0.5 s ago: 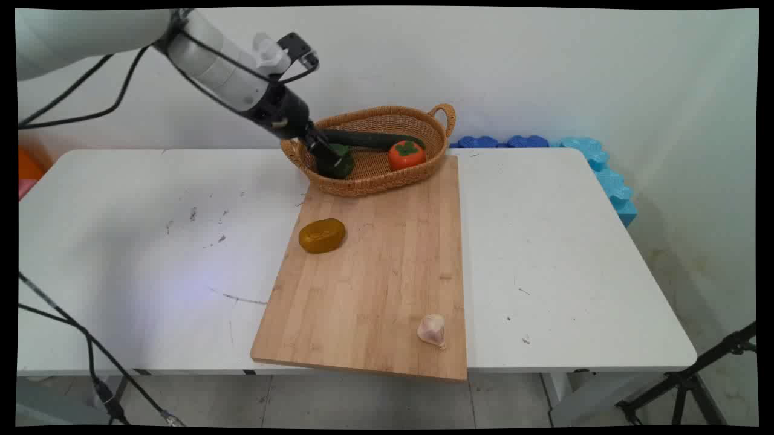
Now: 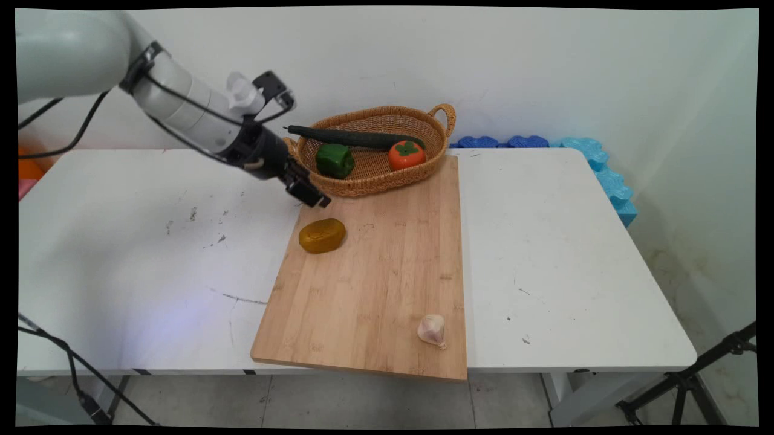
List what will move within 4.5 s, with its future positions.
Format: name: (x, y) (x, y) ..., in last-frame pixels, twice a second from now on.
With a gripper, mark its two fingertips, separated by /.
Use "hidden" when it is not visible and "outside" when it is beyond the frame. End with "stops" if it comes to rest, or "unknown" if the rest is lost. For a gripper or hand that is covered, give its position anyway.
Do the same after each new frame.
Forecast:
brown potato: (322, 236) (322, 236) (322, 236) (326, 228) (334, 217) (341, 205) (351, 175) (362, 139) (367, 141) (369, 156)
black robot gripper: (322, 207)/(329, 201) (322, 225)/(322, 206) (323, 243)/(316, 212) (327, 241)/(318, 208) (333, 227)/(325, 198) (340, 213)/(333, 188) (351, 182)/(343, 159) (364, 146)/(355, 123) (370, 146)/(359, 124) (375, 153)/(366, 133)

